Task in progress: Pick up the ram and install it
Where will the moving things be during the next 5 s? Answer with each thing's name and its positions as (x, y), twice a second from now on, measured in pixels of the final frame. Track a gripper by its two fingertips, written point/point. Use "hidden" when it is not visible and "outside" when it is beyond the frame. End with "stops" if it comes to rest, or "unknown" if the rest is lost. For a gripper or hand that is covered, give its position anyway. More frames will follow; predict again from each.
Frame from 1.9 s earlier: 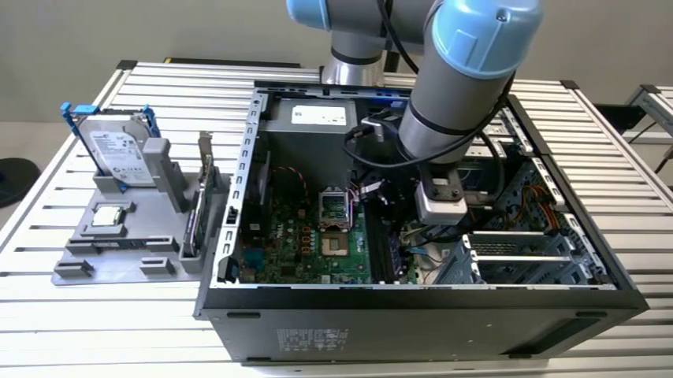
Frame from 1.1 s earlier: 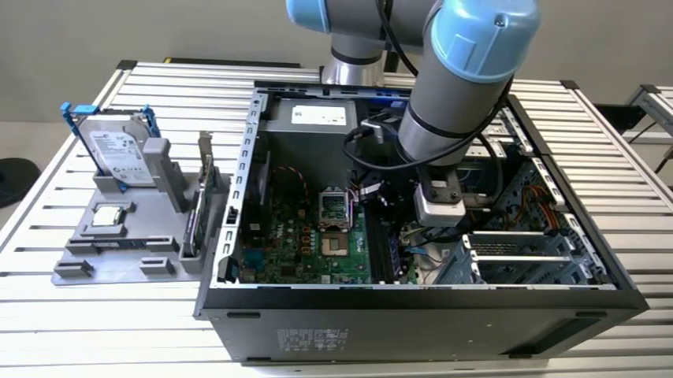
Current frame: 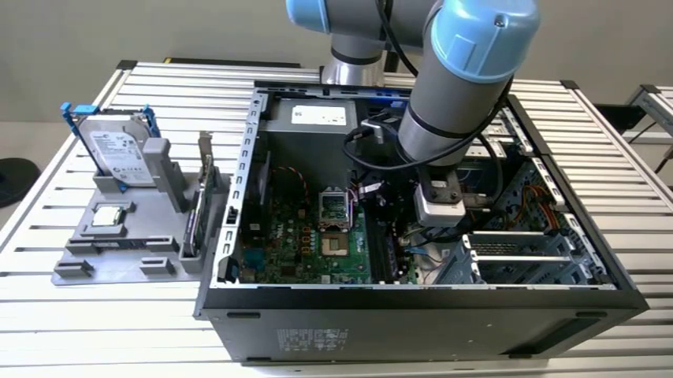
gripper: (365, 225)/(421, 227) (365, 225)/(421, 227) (365, 225)/(421, 227) (388, 230)/(395, 231) stops

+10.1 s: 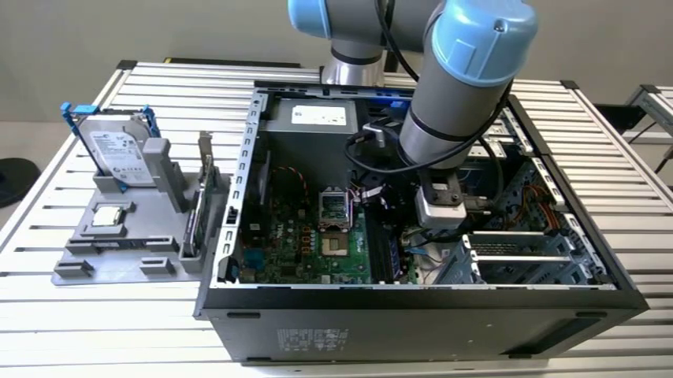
gripper: (393, 235)/(393, 235) (392, 235)/(392, 235) (393, 235)/(393, 235) (366, 229)/(422, 231) (367, 227)/(423, 229) (369, 218)/(428, 220) (394, 221)/(401, 222) stops

